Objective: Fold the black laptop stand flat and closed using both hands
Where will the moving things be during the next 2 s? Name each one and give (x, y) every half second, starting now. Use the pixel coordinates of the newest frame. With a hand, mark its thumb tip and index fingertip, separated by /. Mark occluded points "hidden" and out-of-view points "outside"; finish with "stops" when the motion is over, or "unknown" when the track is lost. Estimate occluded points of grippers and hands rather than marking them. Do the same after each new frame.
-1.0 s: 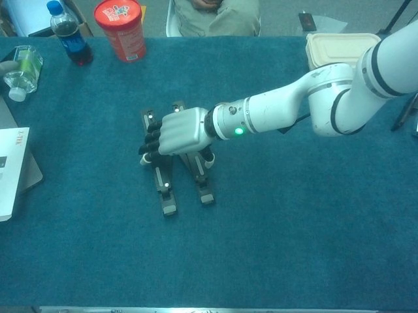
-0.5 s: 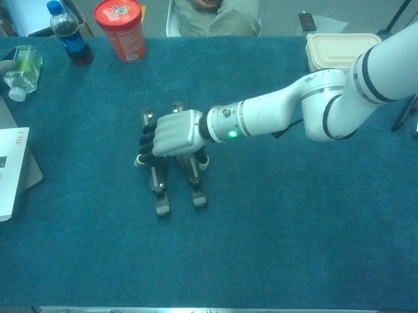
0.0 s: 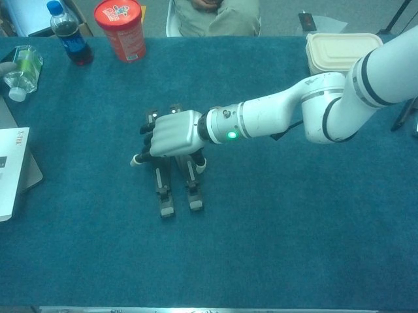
black folding laptop stand: (174, 160) (178, 162) (183, 163) stops
white robot hand: (199, 171)/(132, 164) (199, 172)/(132, 163) (200, 169)/(133, 158) (235, 147)/(177, 118) (321, 100)/(285, 31)

